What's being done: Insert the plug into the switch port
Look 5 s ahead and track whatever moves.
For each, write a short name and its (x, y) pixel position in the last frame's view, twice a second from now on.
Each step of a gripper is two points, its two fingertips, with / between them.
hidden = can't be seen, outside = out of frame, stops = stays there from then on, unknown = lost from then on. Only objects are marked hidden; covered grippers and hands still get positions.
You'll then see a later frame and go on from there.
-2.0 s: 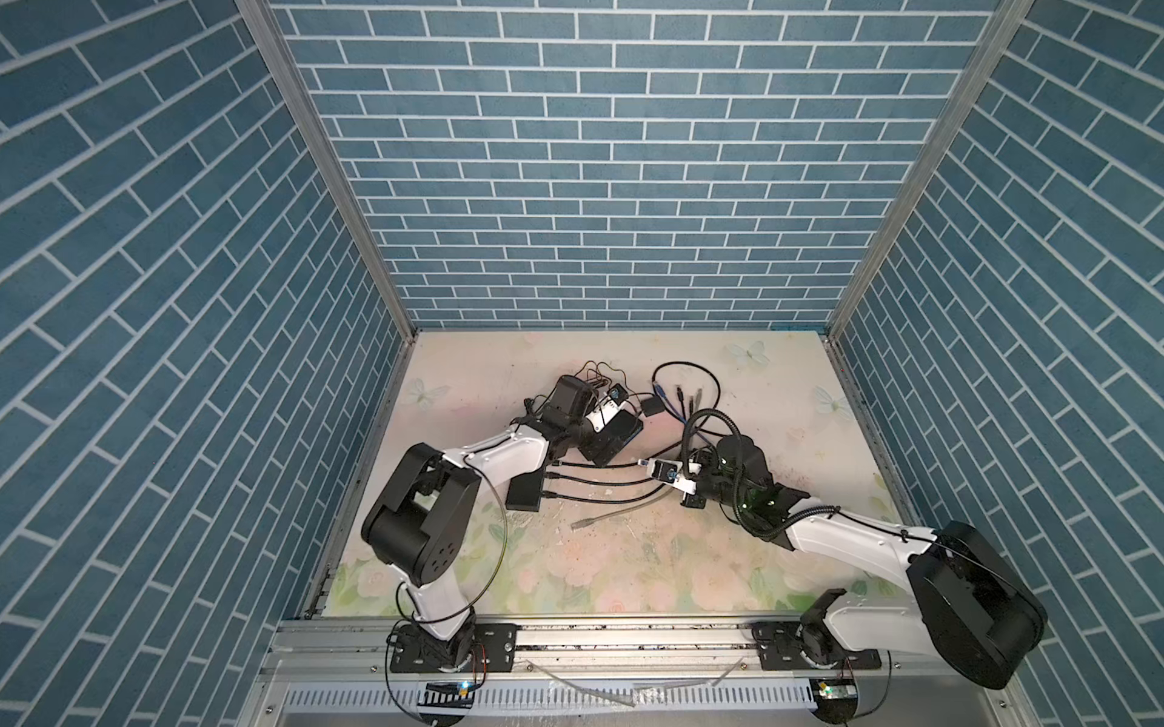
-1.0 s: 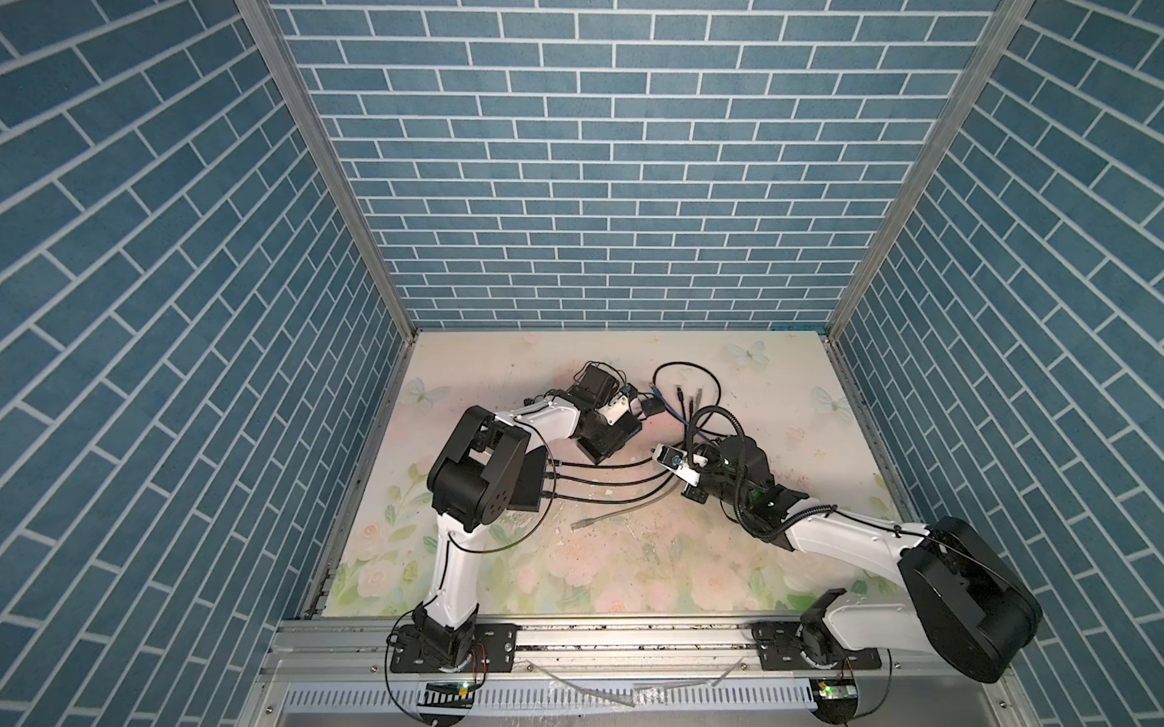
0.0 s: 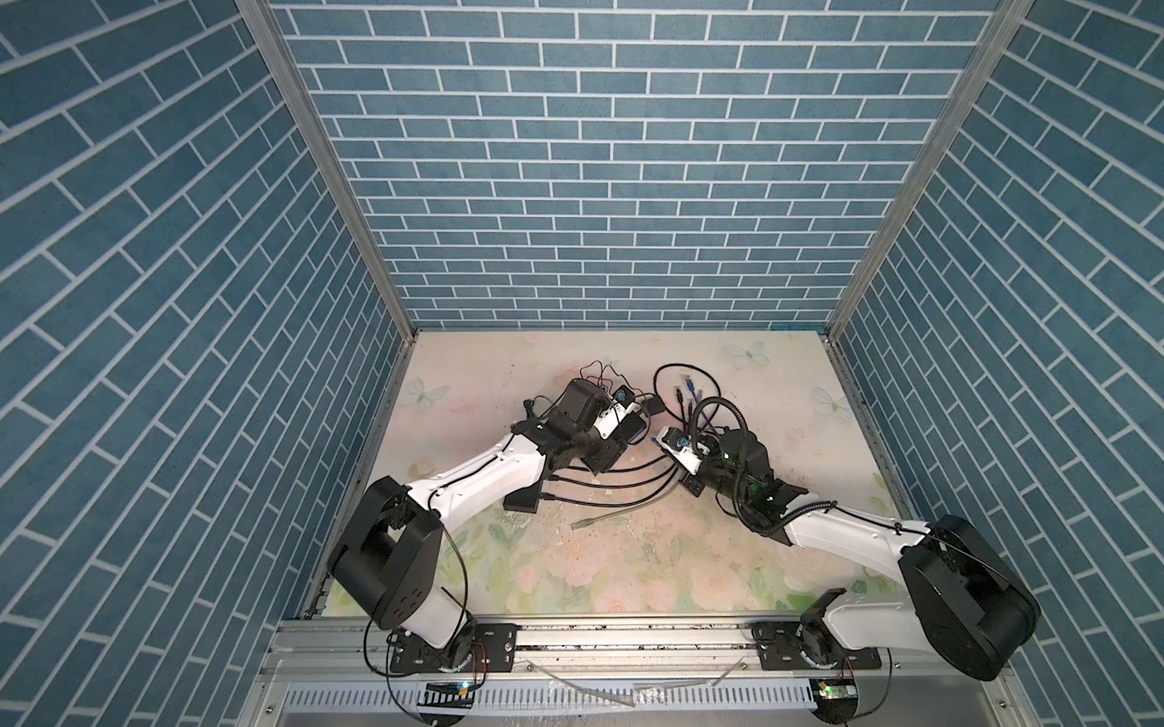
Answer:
robot's left gripper: (600, 426)/(622, 447) (600, 425)/(624, 447) (600, 426)/(624, 448) (600, 428)/(624, 449) (600, 427)/(625, 447) (602, 430)/(627, 450) (600, 436)/(625, 456) (605, 435)/(631, 454) (614, 438)/(639, 455) stops

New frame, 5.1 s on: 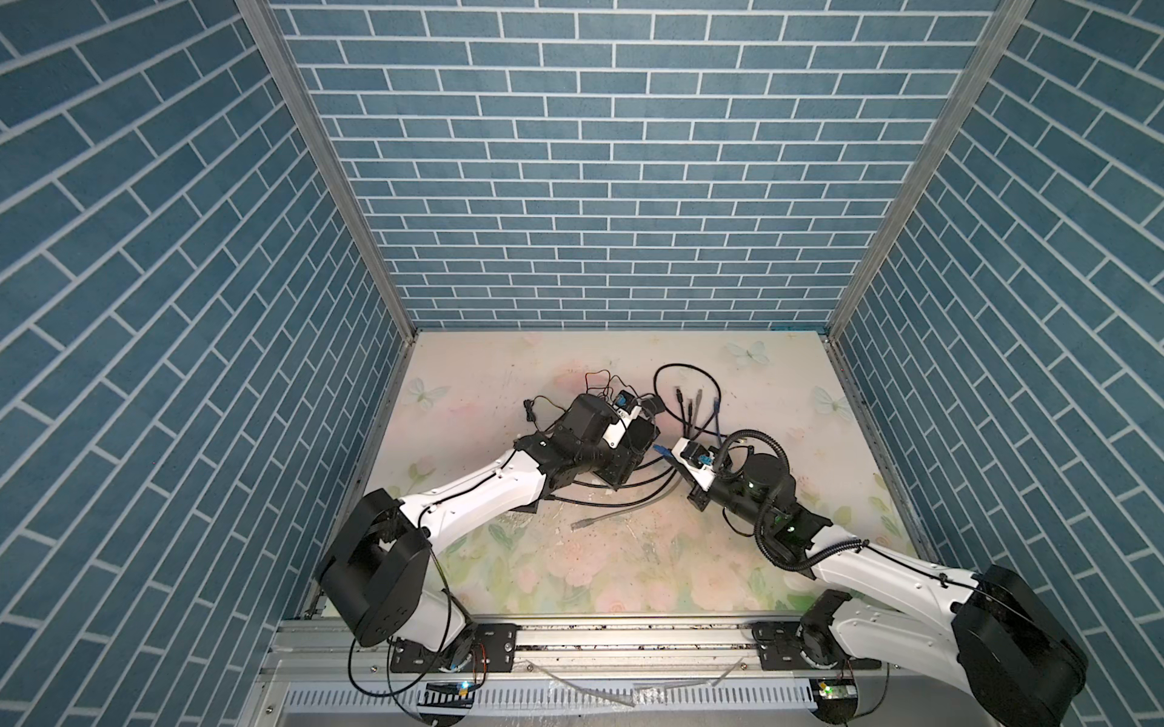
small black network switch: (628, 453) (628, 451) (626, 449) (624, 447) (620, 447) (617, 445) (613, 454) (608, 465) (604, 474) (606, 477) (611, 483)
robot's left gripper: (615, 441)/(641, 458) (615, 439)/(641, 456) (614, 438)/(640, 455) (613, 439)/(639, 455) (607, 438)/(633, 454) (605, 435)/(632, 451) (594, 456)/(619, 470) (591, 465)/(616, 480) (593, 451)/(621, 468) (597, 450)/(625, 468) (613, 459)/(638, 483)
robot's right gripper: (666, 455)/(668, 453) (664, 457)/(666, 454) (662, 454)/(664, 451) (660, 451)/(662, 449) (653, 451)/(655, 448) (650, 448)/(651, 445) (679, 431)/(682, 429) (685, 456)/(686, 453) (676, 458)/(677, 455) (671, 466)/(672, 464) (661, 471)/(662, 469)

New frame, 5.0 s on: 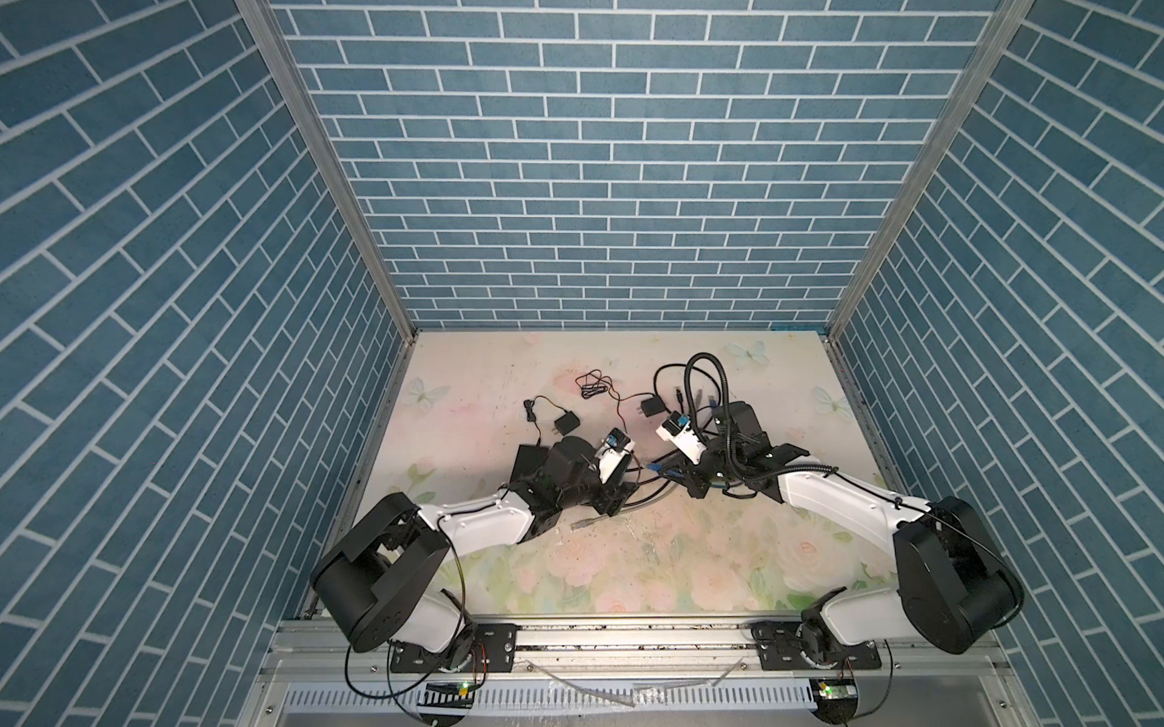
blue ethernet cable: (718, 476) (719, 499) (719, 497) (720, 495) (721, 494) (724, 494) (750, 491) (766, 481) (767, 477) (760, 493) (756, 493)
robot's left gripper: (614, 461)/(638, 486) (618, 454)/(641, 482) (613, 452)/(637, 479) (611, 449)/(636, 476) (609, 448)/(635, 475) (603, 444)/(638, 475) (592, 435)/(630, 464) (605, 409)/(642, 436) (609, 411)/(641, 448) (618, 424)/(636, 471) (648, 444)/(652, 474)
robot's right gripper: (661, 471)/(662, 469) (666, 470)/(677, 458) (711, 426)/(726, 422) (715, 420)/(724, 419) (716, 425)/(720, 425) (725, 427)/(727, 427) (751, 435)/(753, 435) (738, 398)/(740, 397) (703, 426)/(704, 424) (688, 457)/(688, 454) (680, 458)/(679, 456)

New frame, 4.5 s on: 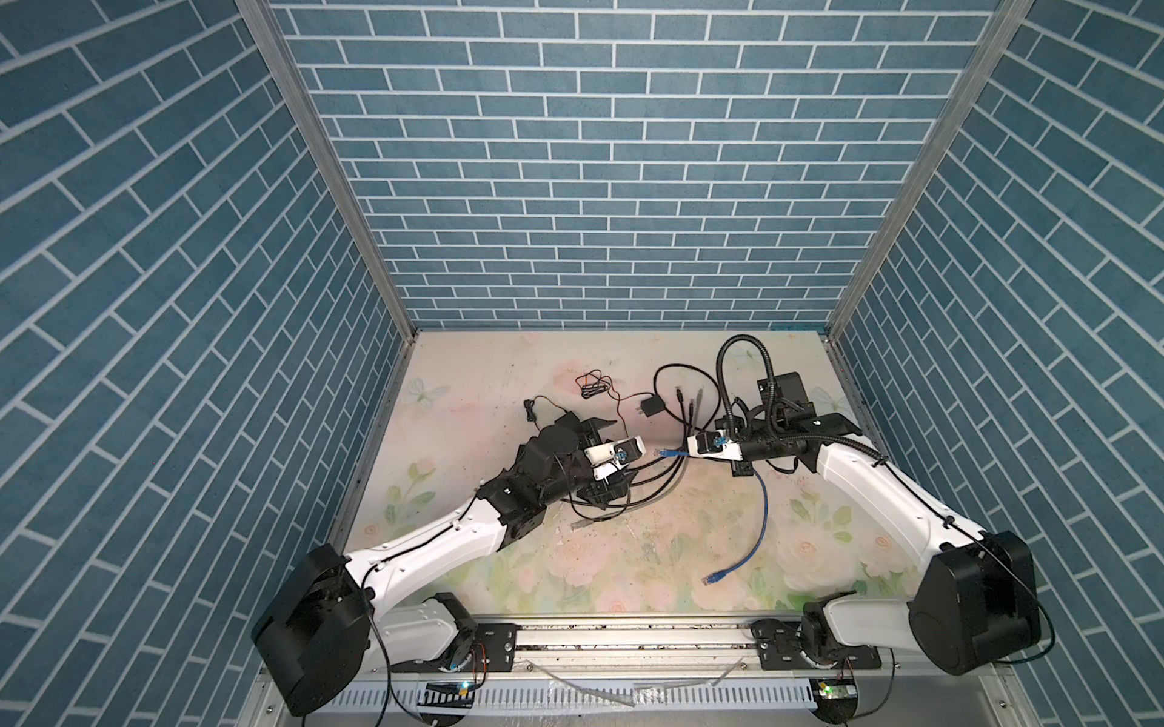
blue ethernet cable: (760, 493) (756, 493) (752, 493) (739, 479) (731, 468) (723, 457) (720, 453) (720, 454) (722, 458) (725, 464) (728, 470)
robot's left gripper: (616, 423)/(635, 471) (646, 444)/(651, 475) (654, 447)/(656, 462) (650, 445)/(651, 452) (637, 430)/(641, 435) (634, 432)/(638, 437) (634, 435)/(639, 440) (635, 437)/(639, 442) (628, 438)/(637, 449) (612, 450)/(622, 478) (625, 436)/(626, 486)
robot's right gripper: (689, 455)/(689, 453) (680, 458)/(680, 456) (677, 459)/(676, 457) (675, 453)/(672, 441) (677, 444)/(679, 426) (669, 452)/(672, 433) (653, 455)/(655, 436) (641, 440)/(643, 427) (640, 439)/(640, 437) (653, 445)/(653, 443) (655, 457)/(655, 456)

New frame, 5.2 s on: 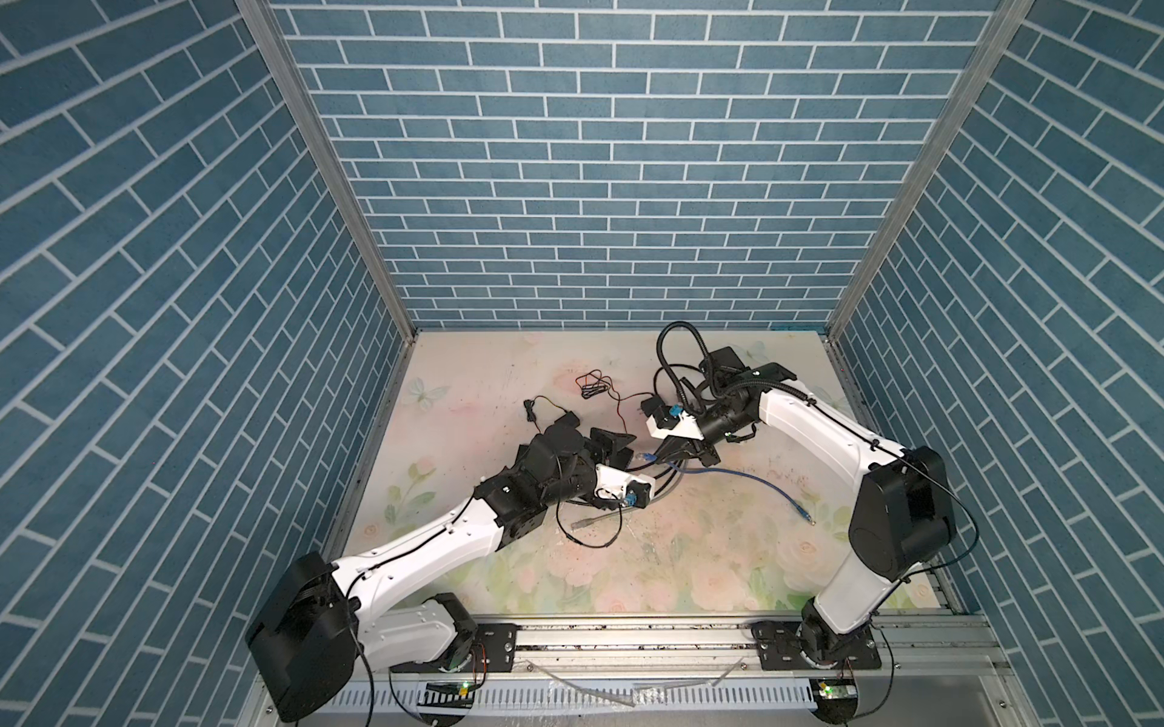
robot's left gripper: (634, 438)/(631, 480) (642, 443)/(637, 469) (648, 445)/(644, 464) (651, 443)/(647, 458) stops
robot's right gripper: (656, 462)/(656, 460) (655, 460)/(655, 459) (654, 456)/(654, 454) (654, 456)/(654, 455) (654, 456)/(654, 454) (655, 457)/(655, 455) (661, 467)/(659, 452) (660, 452)/(664, 434) (652, 448)/(655, 433) (652, 446)/(652, 442) (644, 455)/(646, 443)

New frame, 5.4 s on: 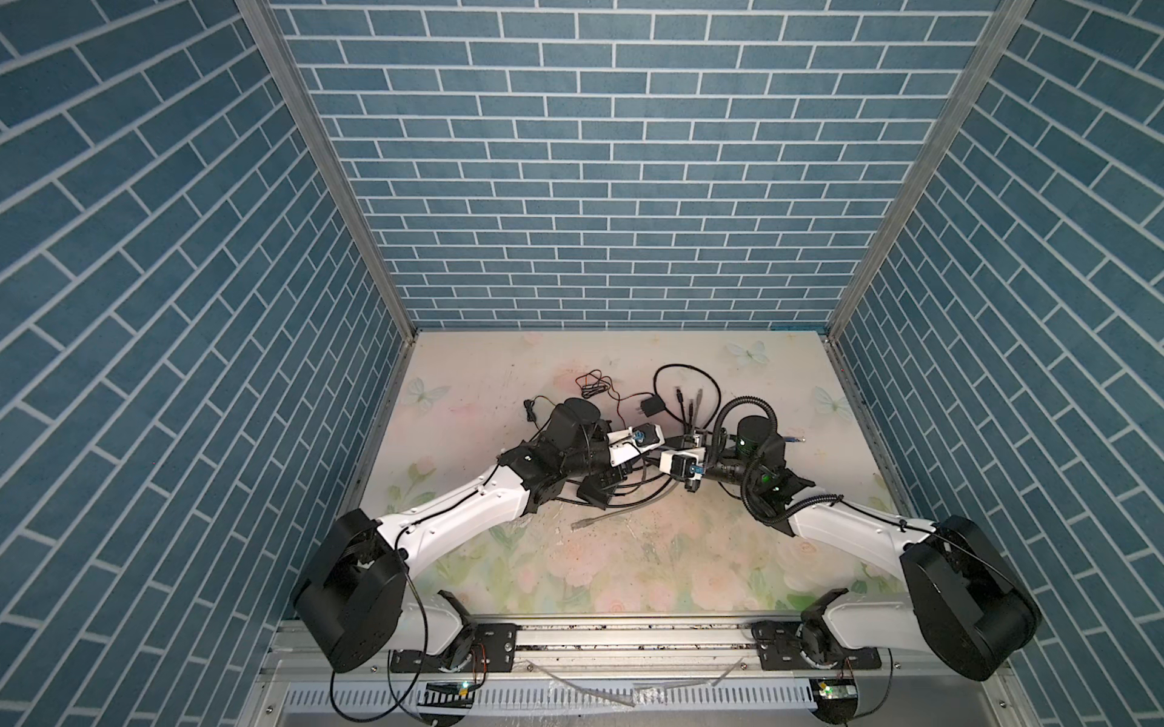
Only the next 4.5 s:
blue ethernet cable: (726, 460) (726, 460) (726, 460) (726, 457) (729, 463) (737, 481) (743, 495) (740, 501) stops
robot's left gripper: (644, 445)/(647, 453) (644, 445)/(646, 453) (645, 449)/(647, 457) (633, 435)/(647, 477) (596, 425)/(628, 464) (586, 451)/(619, 481) (588, 460)/(618, 487) (594, 462)/(617, 482) stops
robot's right gripper: (644, 456)/(647, 440) (646, 455)/(648, 442) (647, 455)/(648, 447) (646, 449)/(647, 444) (656, 459)/(658, 455) (662, 464)/(664, 460) (664, 470)/(666, 467) (664, 475)/(666, 471) (659, 473)/(661, 470) (650, 467)/(651, 464)

